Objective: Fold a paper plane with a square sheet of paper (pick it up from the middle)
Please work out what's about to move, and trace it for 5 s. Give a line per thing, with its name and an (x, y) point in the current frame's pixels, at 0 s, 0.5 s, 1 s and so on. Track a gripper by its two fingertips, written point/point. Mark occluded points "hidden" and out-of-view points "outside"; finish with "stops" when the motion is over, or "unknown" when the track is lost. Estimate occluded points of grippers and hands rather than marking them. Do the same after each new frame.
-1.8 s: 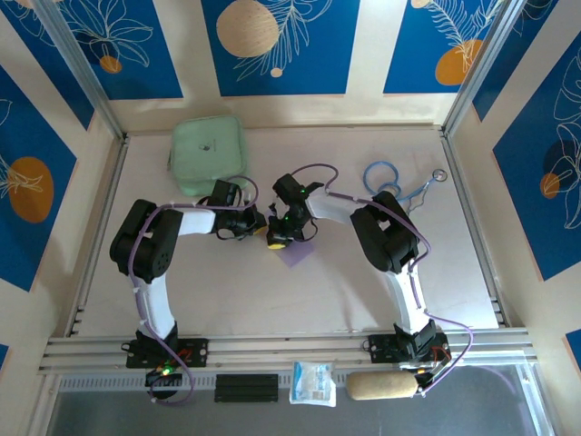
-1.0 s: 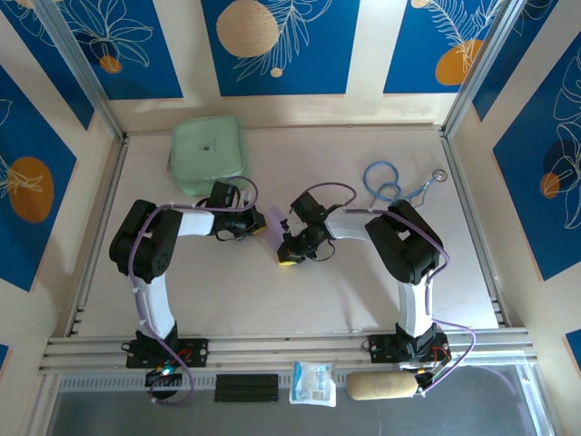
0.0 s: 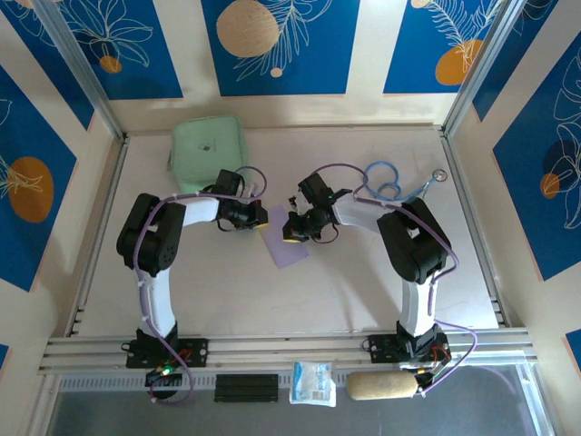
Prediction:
robot's left gripper: (268, 222)/(268, 222) (266, 222)/(273, 217) (273, 229)/(277, 226) (273, 228)/(277, 226) (273, 229)/(276, 227) (273, 229)/(276, 227) (273, 229)/(276, 227) (273, 229)/(276, 227) (277, 216)/(280, 214) (274, 225)/(276, 223) (274, 225)/(276, 224)
robot's right gripper: (286, 238)/(286, 239) (288, 242)/(289, 242) (291, 240)/(291, 240) (304, 240)/(314, 246) (303, 248)/(313, 254) (301, 251)/(310, 256) (299, 251)/(305, 255) (303, 252)/(306, 254) (307, 253)/(307, 253) (306, 251)/(307, 251) (288, 243)/(289, 243)

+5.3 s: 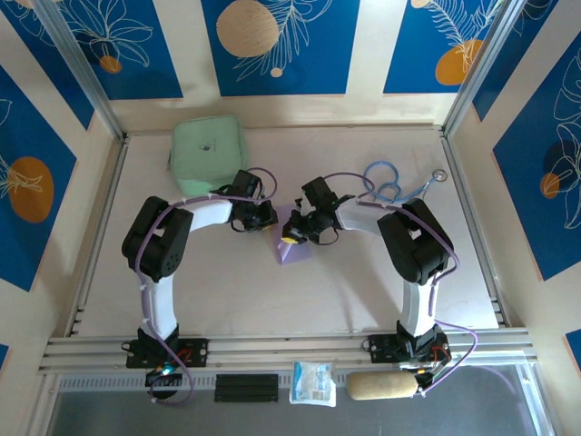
robot's left gripper: (274, 223)/(276, 223) (268, 220)/(270, 219) (269, 221)/(270, 220) (269, 221)/(270, 220) (269, 221)/(270, 220) (269, 221)/(270, 220) (269, 221)/(270, 220) (269, 221)/(270, 221) (267, 220)/(269, 219) (255, 206)/(259, 204) (272, 229)/(272, 229)

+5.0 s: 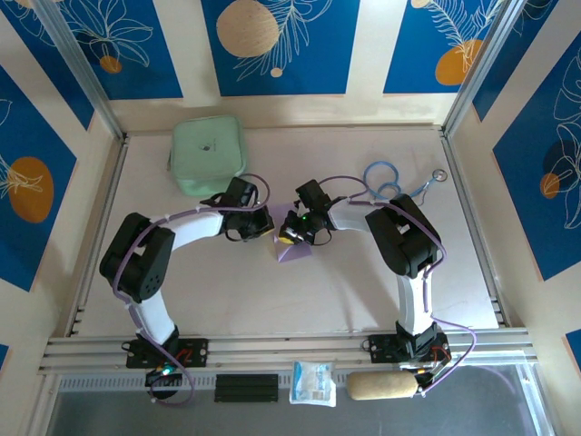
robot's left gripper: (272, 229)/(273, 229) (276, 234)/(277, 234) (276, 234)/(276, 234) (275, 236)/(275, 236) (275, 236)/(275, 236) (274, 236)/(274, 236) (277, 232)/(278, 231) (285, 250)/(285, 249) (284, 254)/(284, 254) stops

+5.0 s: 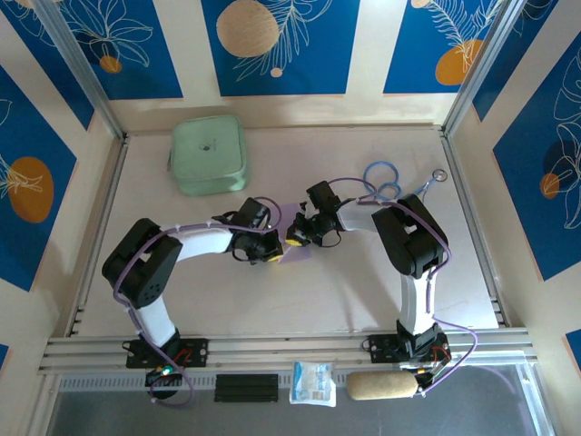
robot's left gripper: (281, 256)/(281, 255) (283, 256)/(284, 256) (274, 267)/(274, 267) (283, 250)/(283, 250) (282, 254)/(282, 254) (282, 254)/(282, 254) (281, 255)/(282, 255) (282, 254)/(282, 254) (282, 255)/(282, 255) (281, 255)/(281, 255) (290, 250)/(290, 250)
robot's right gripper: (289, 241)/(289, 241) (289, 241)/(289, 242) (289, 241)/(290, 241) (289, 241)/(289, 241) (290, 240)/(290, 240) (289, 247)/(289, 247) (291, 245)/(292, 246) (306, 225)/(306, 226) (304, 222)/(304, 223) (294, 238)/(294, 239) (294, 239)/(294, 239)

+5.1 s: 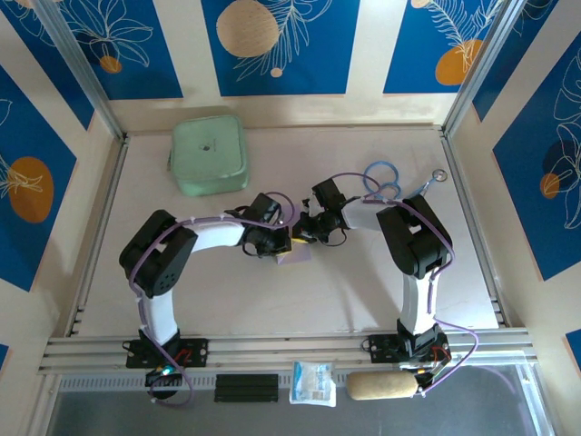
robot's left gripper: (290, 251)/(290, 251) (286, 257)/(286, 257) (274, 267)/(276, 267) (282, 234)/(285, 233) (278, 236)/(278, 236) (275, 239)/(275, 239) (275, 239)/(275, 239) (275, 239)/(275, 239) (275, 239)/(275, 239) (273, 237)/(276, 236) (245, 231)/(260, 216)
robot's right gripper: (294, 239)/(294, 239) (294, 239)/(294, 239) (293, 239)/(293, 239) (298, 228)/(305, 232) (300, 234)/(308, 240) (296, 238)/(304, 244) (292, 240)/(298, 244) (290, 240)/(295, 244) (287, 240)/(292, 243) (287, 241)/(289, 242) (284, 224)/(285, 224)

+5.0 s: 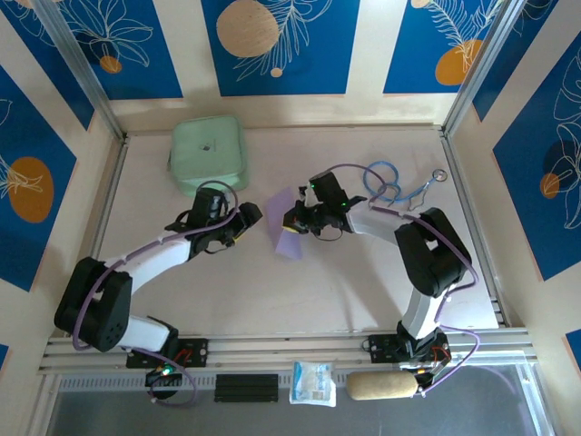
purple folded paper: (284, 224) (280, 206) (275, 208) (271, 209) (265, 212) (258, 218) (257, 232) (258, 233) (258, 234) (277, 237) (284, 237)
robot's left gripper: (245, 230)/(260, 216) (265, 223)/(275, 208) (272, 215)/(276, 208) (274, 211)/(274, 209) (262, 210)/(263, 210) (249, 219)/(249, 219) (261, 240)/(273, 241) (227, 225)/(249, 214) (203, 237)/(227, 219) (216, 237)/(238, 220) (240, 237)/(260, 223)
robot's right gripper: (284, 225)/(285, 225) (281, 207)/(281, 208) (280, 206)/(281, 206) (281, 207)/(283, 209) (304, 198)/(317, 207) (330, 198)/(347, 207) (334, 204)/(350, 214) (281, 224)/(297, 228) (250, 239)/(264, 241) (275, 248)/(288, 247) (286, 236)/(299, 237)

